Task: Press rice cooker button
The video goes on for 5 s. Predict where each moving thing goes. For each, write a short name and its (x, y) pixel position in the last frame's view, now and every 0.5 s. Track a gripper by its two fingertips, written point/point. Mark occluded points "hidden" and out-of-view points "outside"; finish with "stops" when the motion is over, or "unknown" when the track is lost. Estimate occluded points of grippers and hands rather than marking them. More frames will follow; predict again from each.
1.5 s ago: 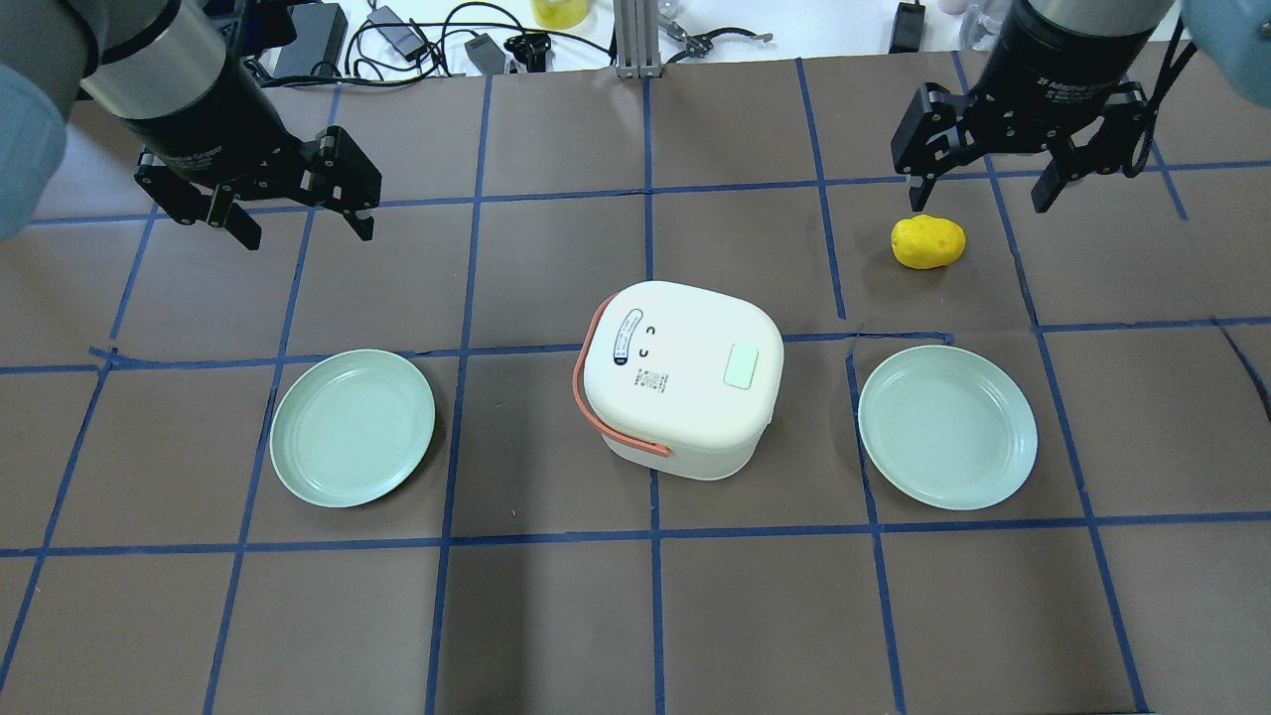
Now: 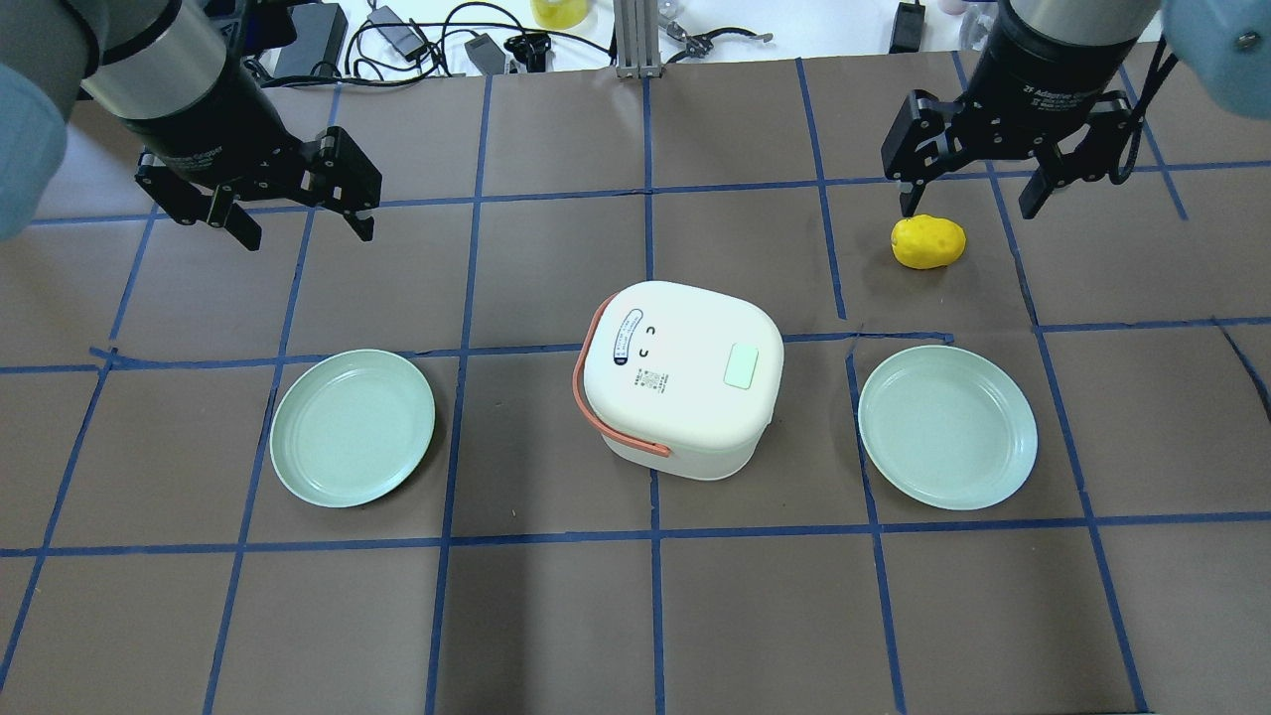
white rice cooker lid: (683, 363) (683, 363) (683, 363) (683, 363) (683, 363) (683, 363) (683, 362) (671, 339) (639, 315) (598, 294) (598, 294)
robot's right gripper: (910, 207)/(1021, 209) (886, 233)/(939, 236) (807, 289)/(808, 289) (754, 346)/(754, 346) (745, 370)/(745, 370) (741, 367)/(742, 367) (740, 362)/(741, 362) (729, 285)/(777, 293) (782, 208)/(882, 215) (851, 192)/(954, 194) (881, 193)/(986, 194)

